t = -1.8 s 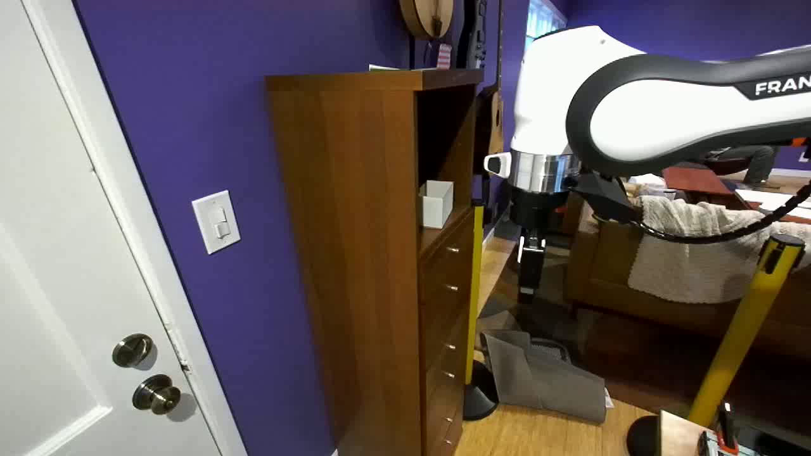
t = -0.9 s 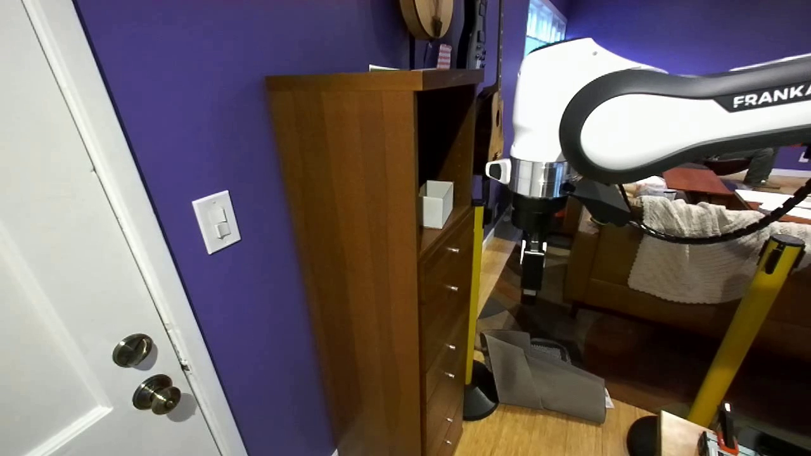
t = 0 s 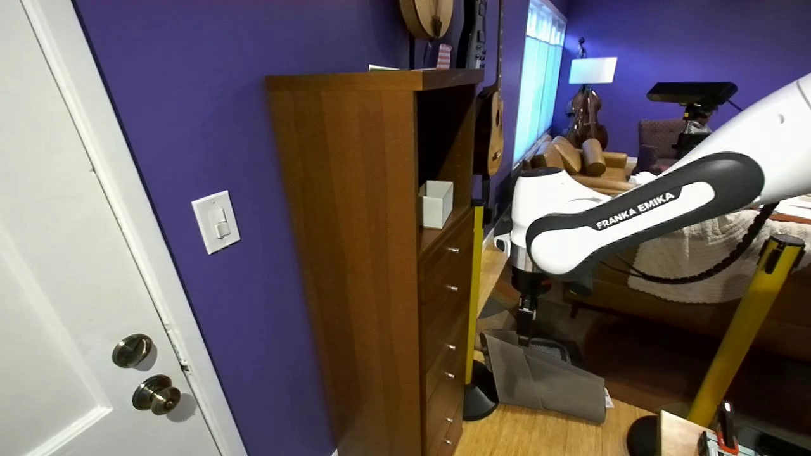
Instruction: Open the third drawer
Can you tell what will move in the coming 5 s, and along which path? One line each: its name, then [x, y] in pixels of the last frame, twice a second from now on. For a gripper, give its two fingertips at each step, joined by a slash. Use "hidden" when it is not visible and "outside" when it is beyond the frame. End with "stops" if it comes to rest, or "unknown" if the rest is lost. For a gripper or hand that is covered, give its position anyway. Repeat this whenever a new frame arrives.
gripper: [529, 316]/[525, 343] [529, 334]/[522, 360] [519, 343]/[509, 366] [513, 339]/[502, 361] [505, 335]/[494, 357] [491, 336]/[482, 357] [476, 337]/[467, 357] [466, 340]/[458, 355] [461, 344]/[456, 353] stops

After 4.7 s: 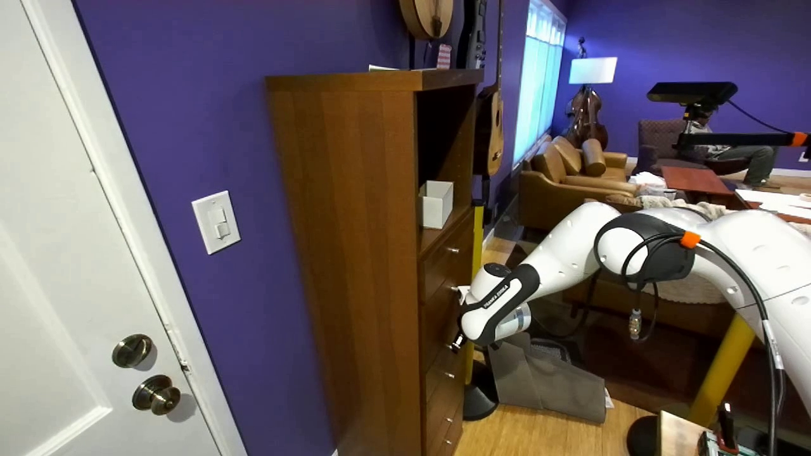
wooden drawer with silver knob: [446, 352] [448, 355] [451, 358] [457, 361] [463, 364] stops
gripper: [457, 349]/[455, 352] [462, 351]/[461, 354] [475, 355]/[474, 358] [491, 361]/[489, 364] [504, 366]/[502, 370] [525, 401]/[523, 412] [545, 417]/[542, 441] [544, 370]/[539, 394] [525, 331]/[519, 349] [498, 335]/[497, 341] [495, 348]/[495, 348]

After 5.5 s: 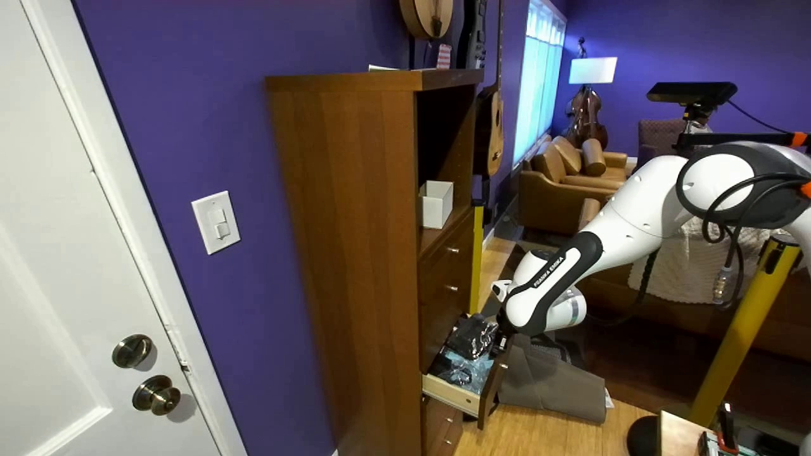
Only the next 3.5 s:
gripper: [493, 355]/[493, 355] [495, 356]/[495, 356] [511, 364]/[511, 365] [513, 370]/[513, 370] [500, 360]/[500, 360] [503, 344]/[503, 345] [509, 326]/[501, 340] [511, 327]/[494, 350]

